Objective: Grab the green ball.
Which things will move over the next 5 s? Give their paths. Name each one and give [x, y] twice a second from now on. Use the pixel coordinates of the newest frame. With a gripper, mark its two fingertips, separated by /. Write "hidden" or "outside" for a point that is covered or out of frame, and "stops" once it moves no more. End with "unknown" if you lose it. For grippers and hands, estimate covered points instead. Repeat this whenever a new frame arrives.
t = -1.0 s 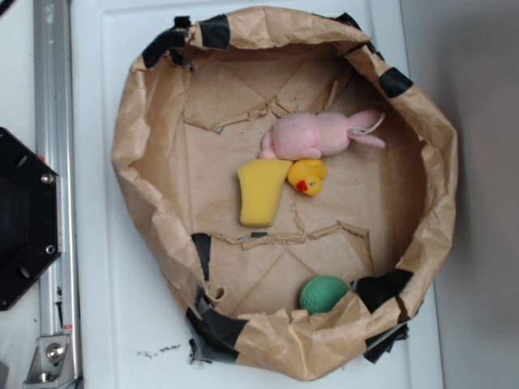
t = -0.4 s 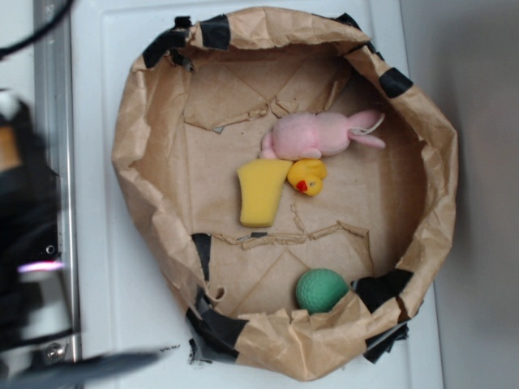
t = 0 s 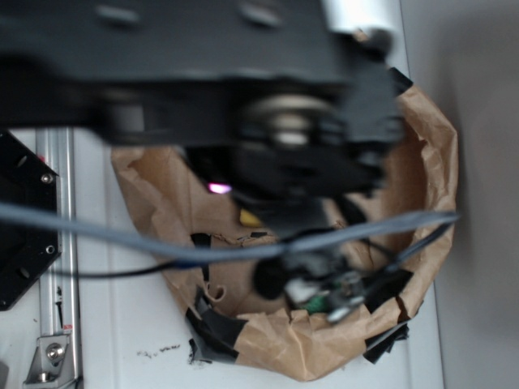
green ball: [319, 294] [317, 293] [311, 302] [296, 303] [304, 298] [316, 301] [332, 301] [336, 310] [329, 304] [322, 302] [319, 298]
black robot gripper: [219, 189]/[239, 130] [281, 214]/[335, 228] [283, 275]/[334, 292] [278, 304]/[296, 309] [287, 271]/[294, 273] [291, 209]/[321, 216] [293, 190]/[355, 199] [295, 267]/[346, 276] [312, 281]/[328, 284] [309, 269]/[316, 271] [299, 246]/[307, 248]

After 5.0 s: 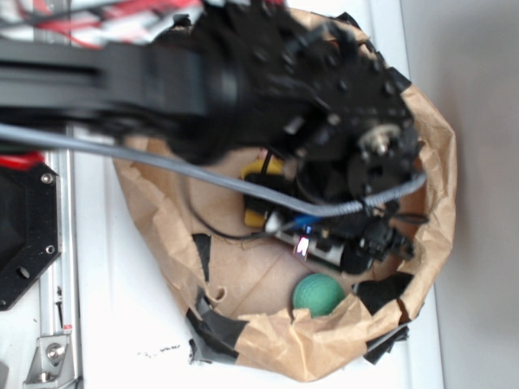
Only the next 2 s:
black robot gripper: [299, 246]/[307, 248] [302, 220]/[328, 225] [291, 239]/[349, 248] [299, 289]/[350, 292] [303, 298]/[332, 299]

